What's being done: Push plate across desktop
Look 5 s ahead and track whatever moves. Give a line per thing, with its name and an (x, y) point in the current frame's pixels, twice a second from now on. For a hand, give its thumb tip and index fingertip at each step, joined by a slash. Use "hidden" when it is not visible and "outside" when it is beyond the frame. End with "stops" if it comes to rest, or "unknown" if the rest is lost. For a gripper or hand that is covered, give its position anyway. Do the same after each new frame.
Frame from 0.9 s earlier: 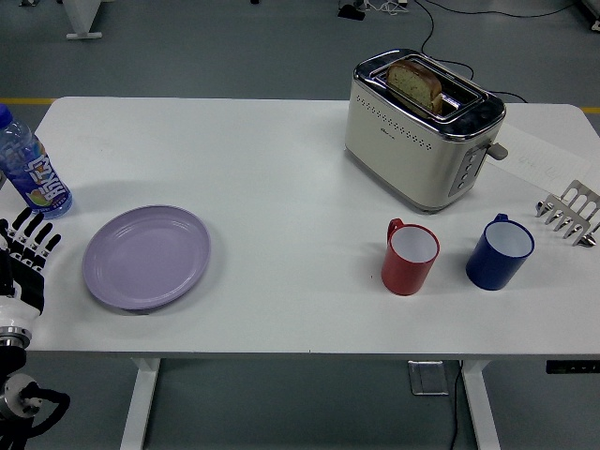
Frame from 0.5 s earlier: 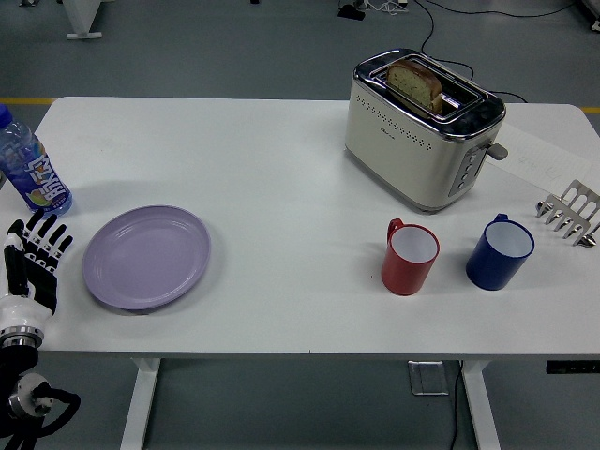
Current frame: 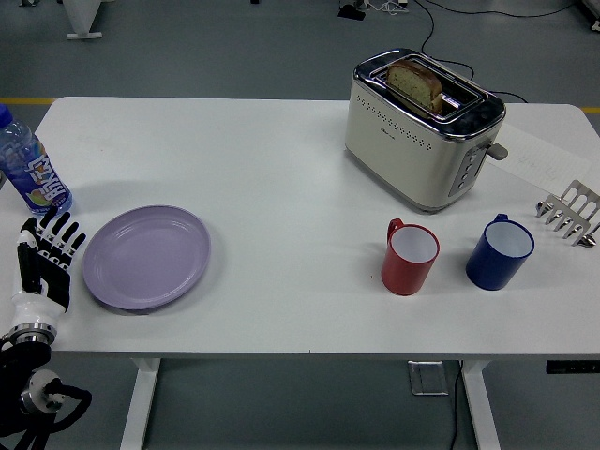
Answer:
purple plate: (146, 258) (146, 258) (157, 257) (171, 257) (177, 257) (192, 260) (212, 261) (228, 264) (240, 267) (251, 270) (261, 274)
black and white robot hand: (32, 220)/(54, 208) (44, 221)/(67, 209) (59, 220)/(82, 208) (74, 217)/(97, 205) (83, 218)/(106, 206) (101, 218)/(123, 205) (121, 212)/(145, 201) (141, 210)/(164, 200) (156, 210)/(179, 200) (170, 212)/(194, 202) (182, 215)/(206, 206)

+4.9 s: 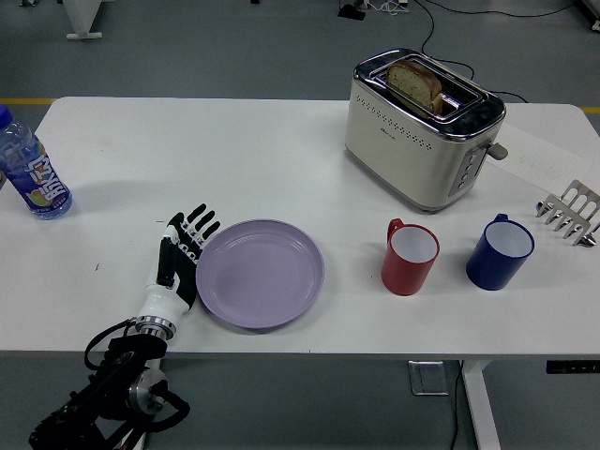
purple plate: (260, 274) (268, 277) (275, 279) stops
black and white robot hand: (180, 215)/(204, 205) (190, 216)/(214, 206) (197, 215)/(222, 206) (190, 206)/(215, 197) (169, 184)/(194, 176) (115, 169)/(145, 162) (38, 171)/(70, 165) (5, 176)/(37, 173) (0, 178)/(25, 175) (0, 179)/(17, 176) (0, 177)/(13, 173)

